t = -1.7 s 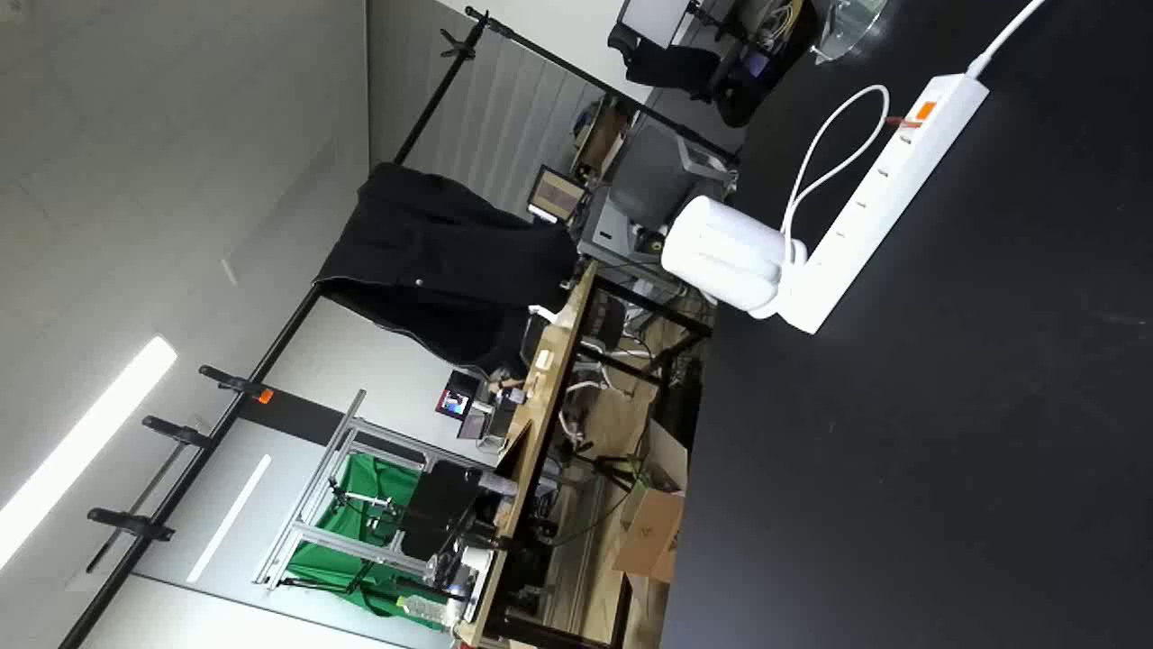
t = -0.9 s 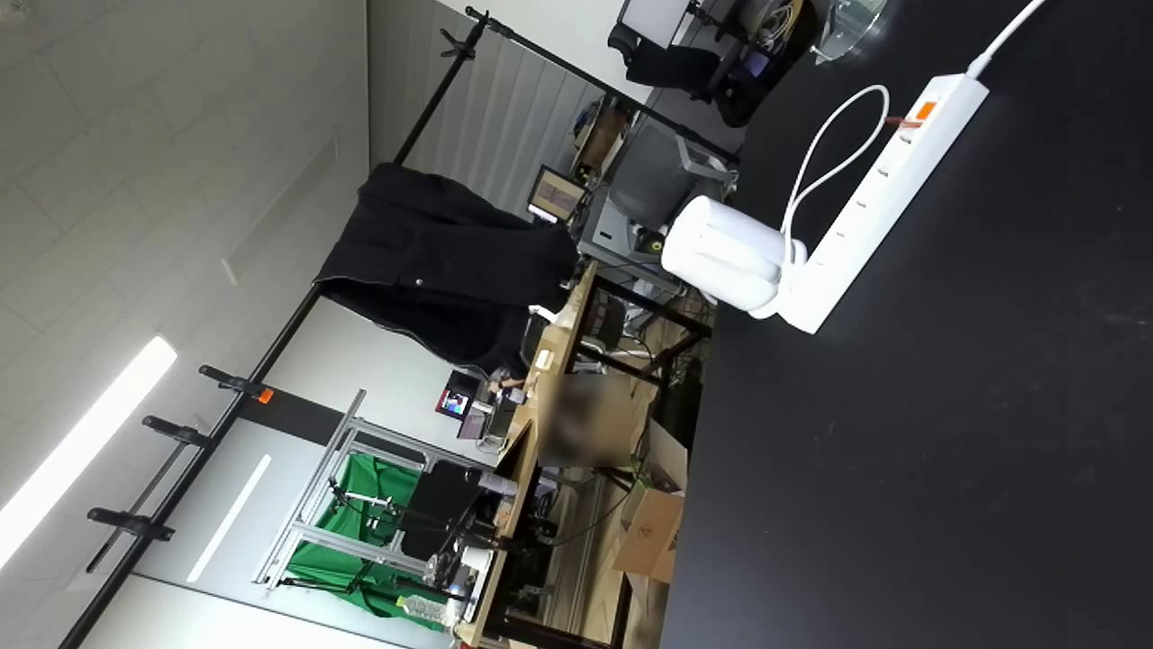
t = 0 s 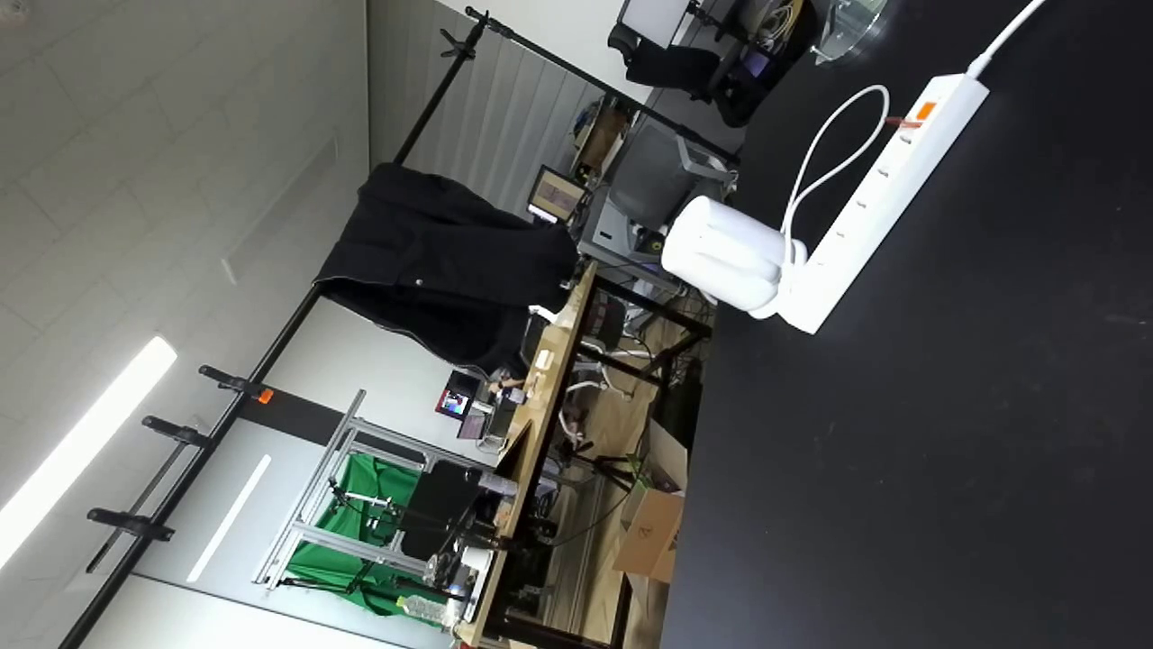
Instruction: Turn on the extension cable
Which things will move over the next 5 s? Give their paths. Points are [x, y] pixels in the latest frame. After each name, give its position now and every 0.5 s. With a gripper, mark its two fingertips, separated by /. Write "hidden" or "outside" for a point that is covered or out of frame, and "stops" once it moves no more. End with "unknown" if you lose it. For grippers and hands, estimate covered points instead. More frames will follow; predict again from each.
black robot gripper: outside outside outside outside [843, 30]/[851, 22] [855, 57]/[864, 47] [863, 65]/[871, 56] [879, 85]/[885, 77] [891, 101]/[896, 92] [903, 110]/[908, 101] [913, 117]/[918, 108]

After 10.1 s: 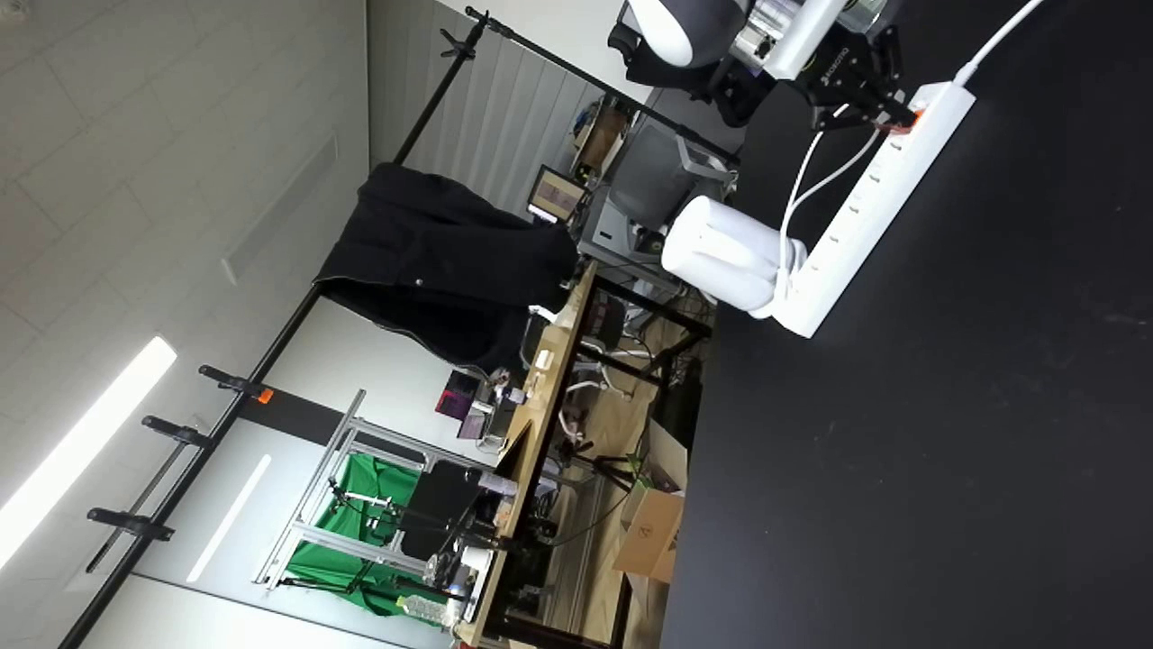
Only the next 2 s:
black robot gripper: [910, 124]/[915, 117] [908, 119]/[915, 112] [889, 94]/[896, 86] [869, 67]/[876, 58] [848, 40]/[856, 31]

